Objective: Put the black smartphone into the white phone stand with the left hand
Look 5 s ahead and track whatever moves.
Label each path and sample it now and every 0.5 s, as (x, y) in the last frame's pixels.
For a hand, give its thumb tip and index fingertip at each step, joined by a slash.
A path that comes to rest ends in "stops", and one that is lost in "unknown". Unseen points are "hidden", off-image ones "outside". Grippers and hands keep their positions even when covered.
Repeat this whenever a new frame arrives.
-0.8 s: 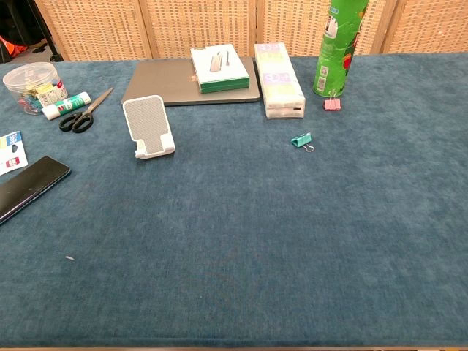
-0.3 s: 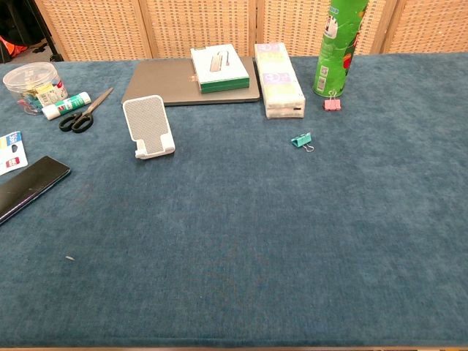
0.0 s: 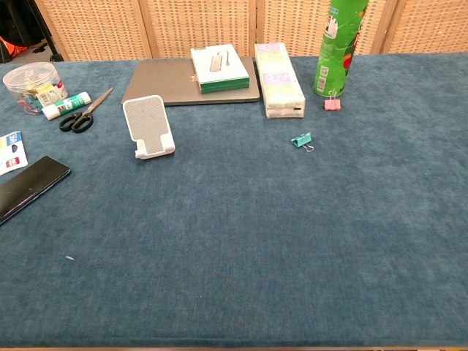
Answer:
black smartphone: (15, 193) (15, 193) (15, 193) (19, 197) (31, 202) (53, 206) (65, 209) stops
left robot hand: outside outside outside outside (7, 208)/(39, 133) (26, 220)/(72, 145) (35, 229)/(98, 153) (34, 226)/(112, 161) (42, 229)/(122, 174) (42, 229)/(116, 184) (43, 231)/(109, 195)

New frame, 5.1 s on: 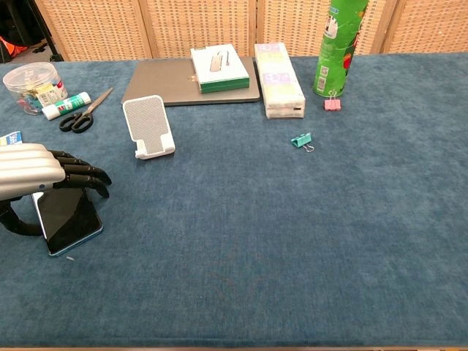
black smartphone: (66, 210) (63, 210) (64, 192) (89, 132) (119, 94) (140, 77) (142, 89) (143, 99) (143, 103) stops
left robot hand: (43, 231)/(107, 197) (42, 233)/(94, 205) (48, 220)/(96, 185) (71, 159)/(122, 132) (100, 116)/(156, 102) (121, 95)/(179, 89) (125, 110)/(180, 103) (127, 121)/(181, 114) (128, 125)/(184, 116) (127, 126)/(198, 113) (125, 127)/(202, 114)

